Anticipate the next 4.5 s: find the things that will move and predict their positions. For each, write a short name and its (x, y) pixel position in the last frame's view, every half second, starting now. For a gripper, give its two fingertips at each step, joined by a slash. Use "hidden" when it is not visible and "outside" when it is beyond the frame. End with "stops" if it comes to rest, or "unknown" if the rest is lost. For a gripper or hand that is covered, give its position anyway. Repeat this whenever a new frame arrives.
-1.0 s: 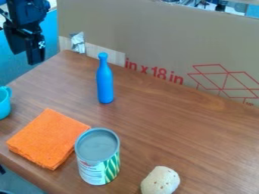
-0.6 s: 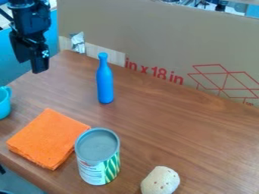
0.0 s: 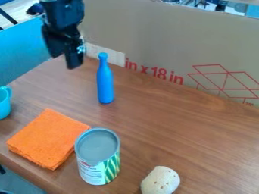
blue plastic bottle: (105, 80) (105, 80) (105, 80) (105, 80) (87, 67) (49, 44) (44, 58) (42, 62) (42, 63) (40, 64)
black robot gripper: (57, 55)/(74, 67) (81, 53)/(98, 64) (88, 59)/(102, 68) (93, 63)/(103, 69) (74, 51)/(82, 55) (34, 29)/(41, 32) (32, 43)/(40, 46) (31, 46)/(40, 50) (26, 45)/(41, 51) (21, 35)/(38, 42)

